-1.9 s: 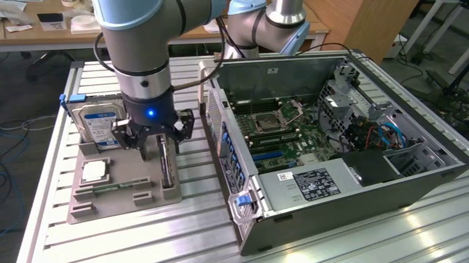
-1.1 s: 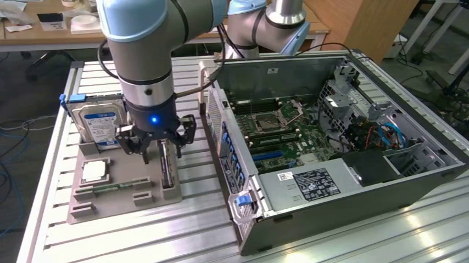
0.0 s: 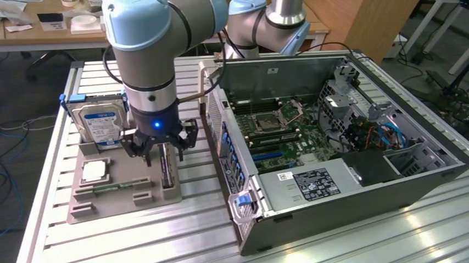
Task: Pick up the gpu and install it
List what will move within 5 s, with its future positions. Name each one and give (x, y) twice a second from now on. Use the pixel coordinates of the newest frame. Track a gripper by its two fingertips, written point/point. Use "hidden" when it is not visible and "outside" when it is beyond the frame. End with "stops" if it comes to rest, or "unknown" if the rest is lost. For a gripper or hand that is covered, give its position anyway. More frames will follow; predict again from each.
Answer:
gripper: (180, 159)/(151, 164) (180, 160)/(151, 164) (177, 161)/(154, 164) (173, 162)/(159, 164) (171, 162)/(163, 164) (171, 162)/(163, 164) (171, 162)/(163, 164) (171, 161)/(163, 162) stops

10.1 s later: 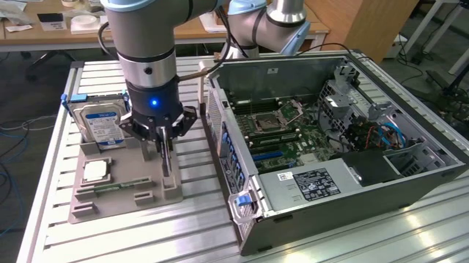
graphics card: (164, 150) (164, 150) (164, 149) (164, 148) (164, 147) (164, 146) (164, 145) (164, 143) stops

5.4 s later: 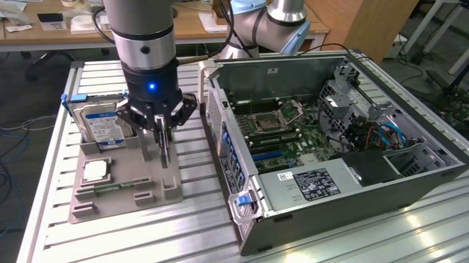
graphics card: (163, 140) (163, 139) (163, 138) (163, 138) (163, 137) (163, 137) (163, 136) (162, 134) (162, 133) stops
gripper: (168, 139)/(159, 141) (168, 139)/(159, 140) (168, 138)/(159, 139) (168, 137)/(158, 139) (168, 137)/(158, 138) (168, 136)/(158, 138) (168, 136)/(158, 137) (168, 135)/(158, 136) (168, 134)/(158, 135) stops

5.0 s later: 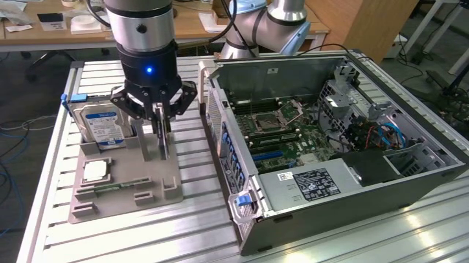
graphics card: (161, 129) (161, 128) (161, 127) (161, 126) (161, 125) (160, 124) (160, 122) (160, 121) (160, 119) stops
gripper: (167, 130)/(157, 131) (167, 129)/(157, 130) (167, 128)/(157, 129) (167, 127)/(157, 128) (167, 126)/(156, 127) (166, 124)/(156, 125) (166, 123)/(156, 124) (166, 121)/(156, 122) stops

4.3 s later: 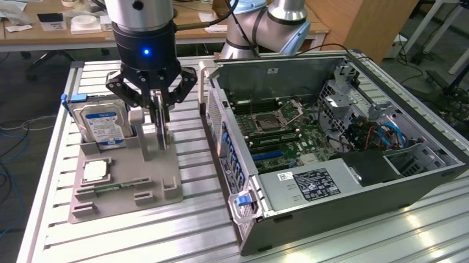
graphics card: (160, 118) (160, 117) (159, 115) (159, 114) (159, 112) (159, 111) (159, 110) (159, 108) (159, 107) stops
gripper: (166, 120)/(155, 121) (166, 119)/(155, 120) (166, 117)/(155, 118) (165, 116)/(155, 117) (165, 114)/(155, 115) (165, 113)/(154, 114) (165, 112)/(154, 113) (165, 111)/(154, 112) stops

